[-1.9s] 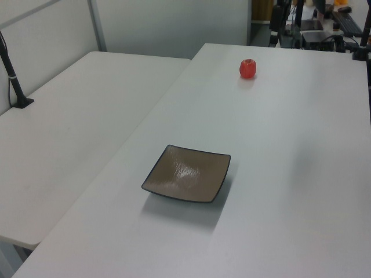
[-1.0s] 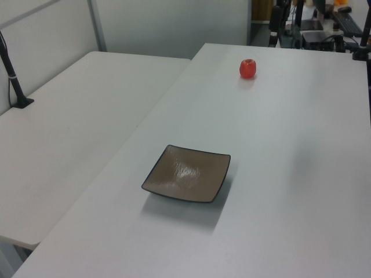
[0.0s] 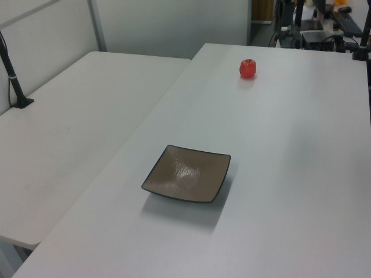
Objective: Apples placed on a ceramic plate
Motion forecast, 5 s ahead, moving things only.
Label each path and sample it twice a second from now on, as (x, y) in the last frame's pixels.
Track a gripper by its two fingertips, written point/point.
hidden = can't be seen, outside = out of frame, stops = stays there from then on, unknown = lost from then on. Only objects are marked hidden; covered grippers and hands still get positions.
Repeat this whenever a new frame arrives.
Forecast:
red apple: (248, 69) (248, 69) (248, 69) (248, 69) (248, 69) (248, 69) (246, 69) (243, 61) (243, 44) (256, 26) (262, 28)
gripper: (270, 36)/(275, 44) (262, 22)/(262, 32) (256, 34)/(252, 45) (250, 50)/(244, 62) (246, 59)/(238, 71) (243, 63)/(235, 75) (240, 70)/(233, 80) (239, 68)/(232, 78) (236, 43)/(229, 52) (248, 28)/(242, 34) (262, 28)/(259, 32)

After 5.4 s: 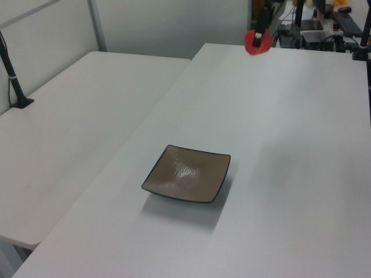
red apple: (257, 42) (229, 75) (203, 117) (191, 152) (189, 168) (186, 171) stops
gripper: (252, 49)/(249, 54) (225, 83)/(221, 90) (200, 123)/(193, 136) (190, 158)/(183, 175) (187, 173)/(181, 190) (182, 176)/(177, 194) (184, 173)/(177, 195) (179, 164)/(172, 186) (178, 127)/(165, 145) (200, 89)/(181, 97) (250, 76)/(229, 86)

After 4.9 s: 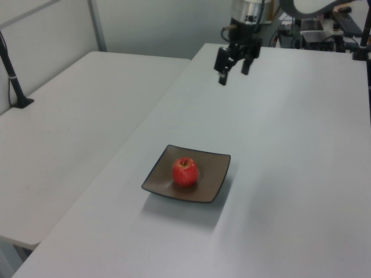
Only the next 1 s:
gripper: (243, 79)/(222, 89) (274, 54)/(257, 65) (276, 42)/(271, 52)

